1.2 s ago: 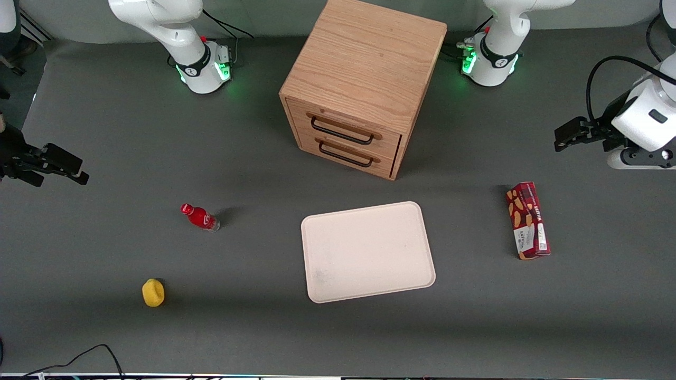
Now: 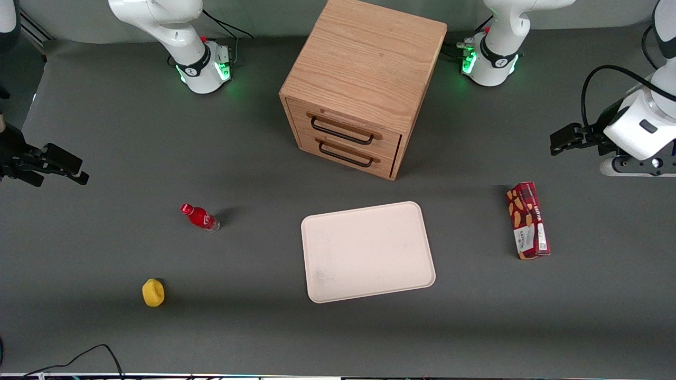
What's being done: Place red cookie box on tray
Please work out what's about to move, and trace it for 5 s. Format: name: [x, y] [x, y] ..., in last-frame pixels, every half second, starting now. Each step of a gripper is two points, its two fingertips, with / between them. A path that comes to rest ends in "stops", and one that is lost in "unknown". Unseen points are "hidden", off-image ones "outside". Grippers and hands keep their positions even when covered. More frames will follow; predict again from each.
red cookie box: [528, 221] [528, 221] [528, 221] [528, 221] [528, 221] [517, 225] [476, 234] [435, 240] [424, 241] [414, 243] [413, 243]
gripper: [553, 151]/[597, 151] [547, 160]/[590, 160] [535, 192]/[571, 190] [521, 207]/[552, 205] [527, 217]/[545, 217] [531, 223]/[532, 223] [478, 236]/[480, 236] [422, 241]/[424, 240] [419, 243]/[421, 243] [408, 245]/[424, 241] [438, 240]/[472, 232]

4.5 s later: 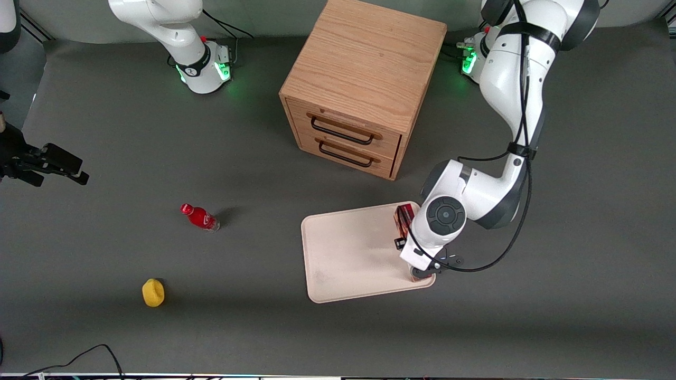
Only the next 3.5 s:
gripper: [407, 246]/[425, 241] [446, 238]/[480, 230] [539, 208]/[579, 203] [600, 153]/[649, 146] [577, 155]/[622, 150] [576, 157]/[618, 152] [568, 158]/[611, 155] [557, 157]/[601, 155]

